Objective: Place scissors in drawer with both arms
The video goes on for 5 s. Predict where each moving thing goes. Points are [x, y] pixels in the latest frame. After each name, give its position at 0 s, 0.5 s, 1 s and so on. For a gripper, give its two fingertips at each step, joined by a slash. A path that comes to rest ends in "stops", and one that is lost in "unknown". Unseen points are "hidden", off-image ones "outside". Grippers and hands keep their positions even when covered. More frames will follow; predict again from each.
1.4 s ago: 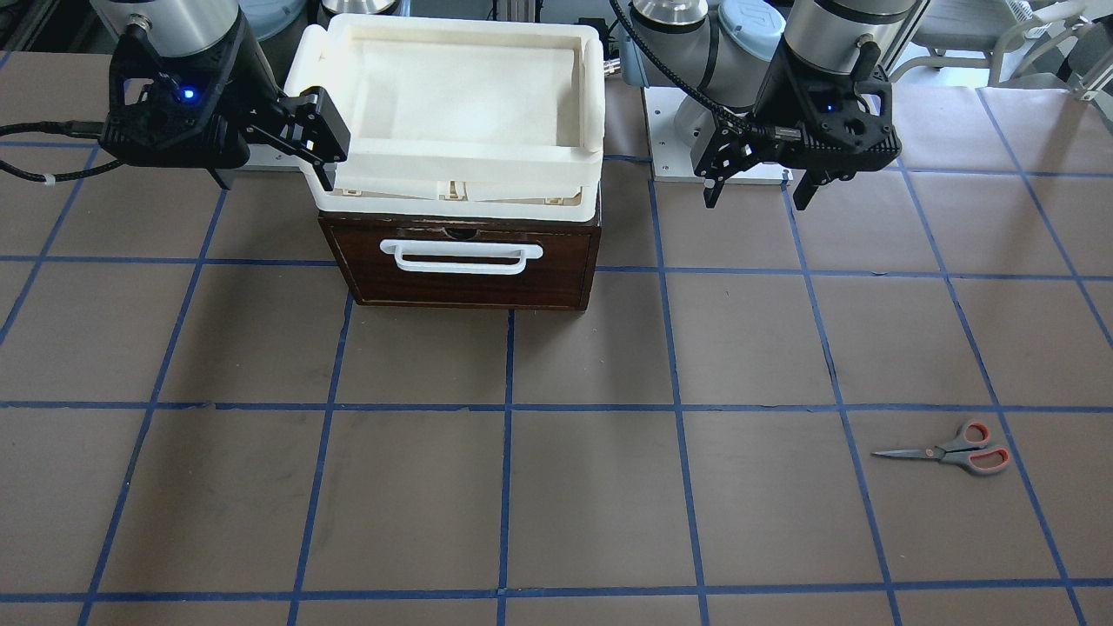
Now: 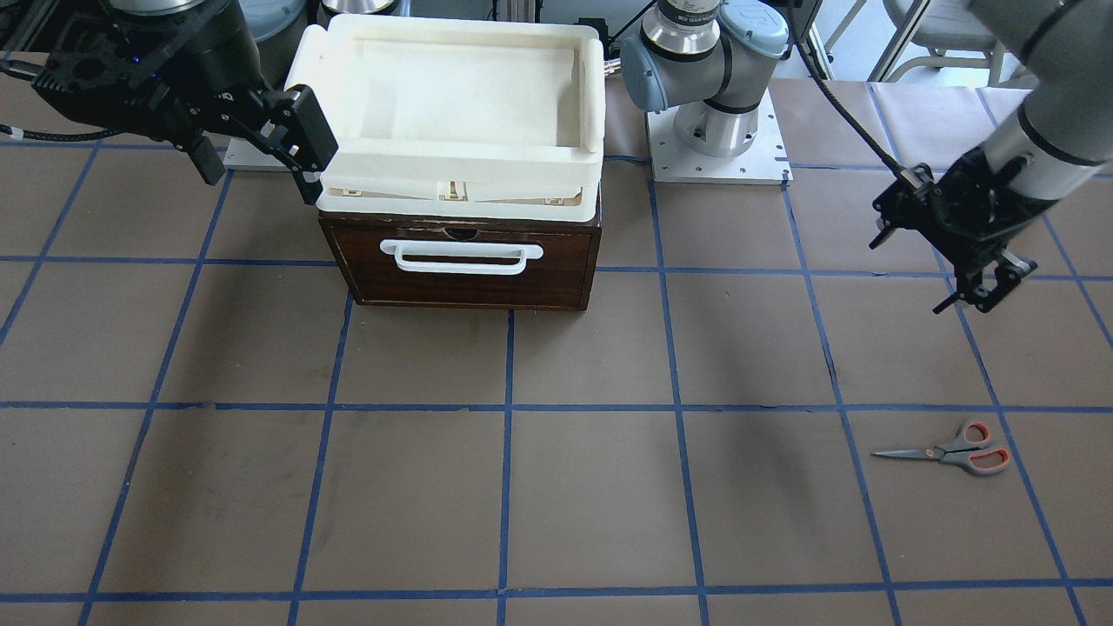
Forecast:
robot's left gripper: [931, 309]/[874, 251] [979, 418]/[948, 354] [982, 466]/[963, 404] [972, 470]/[958, 410] [956, 467]/[942, 408] [956, 475]/[941, 418] [952, 480]/[937, 426] [946, 474]/[937, 438] [942, 471]/[937, 449] [949, 472]/[944, 451] [952, 473]/[946, 452]
robot's right gripper: [314, 201]/[223, 180] [327, 283]/[272, 229] [397, 338]/[372, 268] [438, 337]/[424, 267] [456, 334]/[448, 265] [460, 328]/[456, 260] [460, 325]/[458, 259] [462, 326]/[460, 260] [461, 323]/[459, 258] [466, 332]/[464, 269] [473, 355]/[470, 291]

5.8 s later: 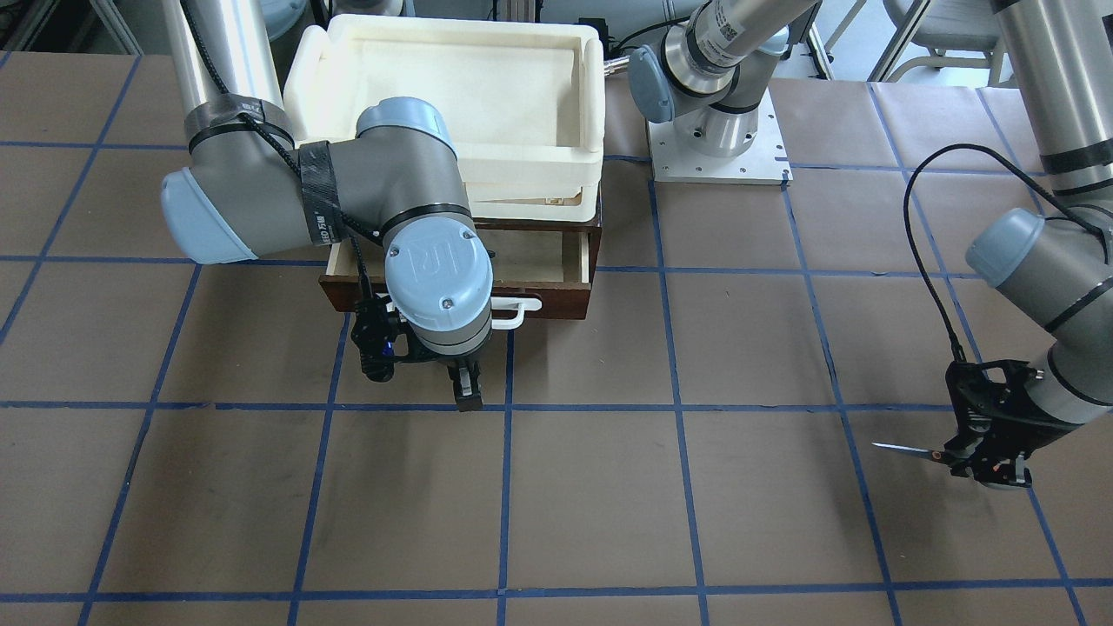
grey scissors with orange handles: [951, 456] [933, 433] [915, 410] [896, 391] [877, 374] [859, 364] [841, 355] [824, 347] [813, 339] [801, 332] [784, 324]
wooden drawer with white handle: [459, 257] [458, 264] [457, 272] [457, 280] [456, 288] [455, 294] [453, 301] [452, 306] stops
robot's left gripper: [953, 472]/[947, 450] [942, 456]/[938, 434] [920, 430]/[918, 407] [883, 402]/[882, 378] [871, 391]/[870, 367] [847, 375]/[847, 352] [836, 370]/[836, 346] [818, 360]/[818, 336] [809, 354]/[808, 330] [796, 345]/[794, 321] [786, 339]/[783, 314]
robot's right gripper: [467, 384]/[457, 317] [464, 395]/[451, 328] [464, 403]/[448, 336] [463, 413]/[447, 346] [464, 426]/[447, 358] [465, 438]/[447, 370] [458, 447]/[440, 378] [459, 456]/[440, 387] [460, 462]/[441, 392] [452, 443]/[428, 372] [408, 398]/[355, 338]

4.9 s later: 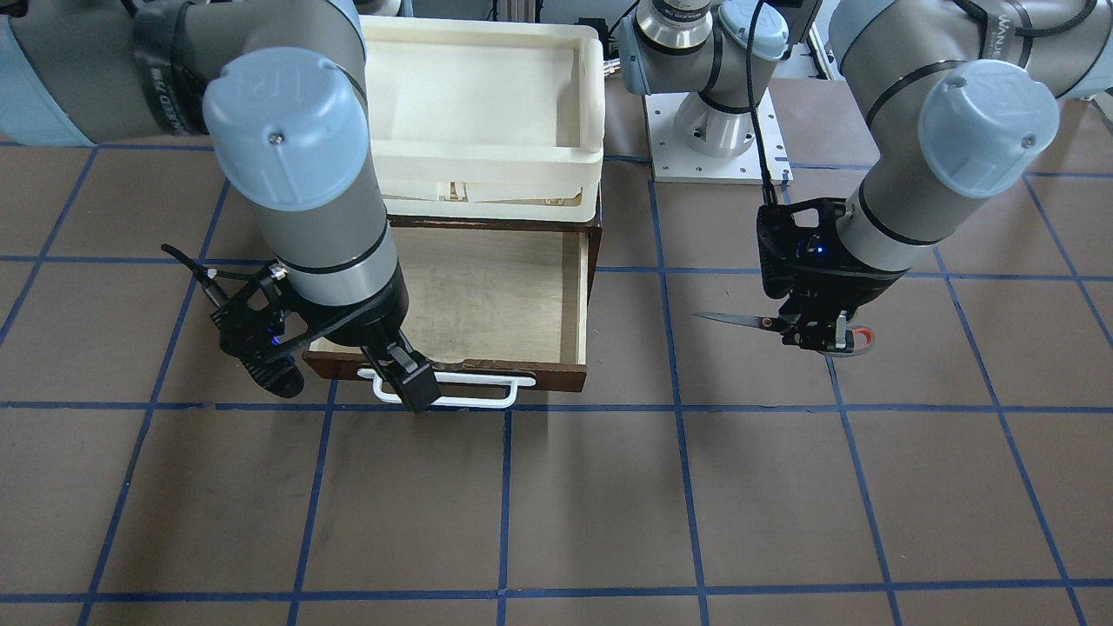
grey scissors with orange handles: [793, 327] [730, 307] [666, 287] [598, 283] [540, 292] [502, 299] [490, 302] stops
robot's left gripper: [788, 340]/[784, 315] [755, 324]/[751, 300] [655, 297]/[652, 274] [578, 300]/[577, 277] [521, 311]/[522, 289] [492, 313]/[493, 292] [487, 316]/[488, 295] [483, 317]/[484, 296] [483, 319]/[484, 298] [481, 327]/[484, 289] [475, 328]/[478, 275]
robot's right gripper: [416, 404]/[367, 341] [357, 354]/[275, 322] [333, 299]/[234, 296] [319, 277]/[218, 281] [303, 266]/[203, 269] [293, 242]/[193, 243] [293, 223]/[192, 227] [289, 219]/[189, 222] [272, 223]/[173, 222] stops

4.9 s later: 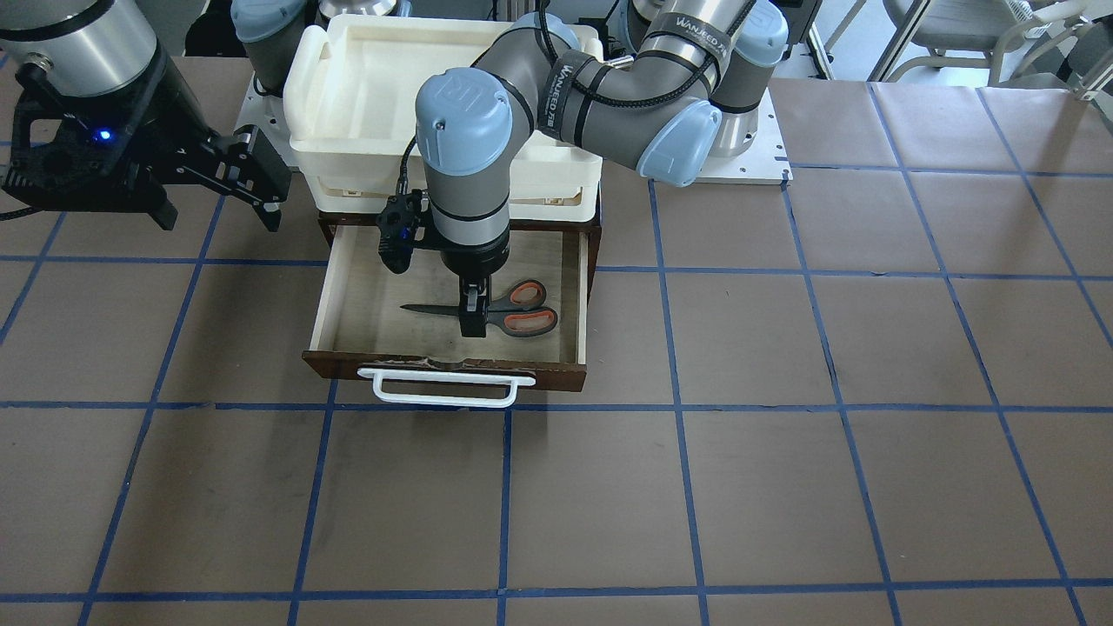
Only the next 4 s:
robot's left gripper: [476, 330]/[480, 277] [481, 314]/[479, 258] [591, 285]/[559, 225] [712, 246]/[633, 204] [797, 214]/[704, 200] [791, 199]/[704, 191] [791, 193]/[705, 187] stops

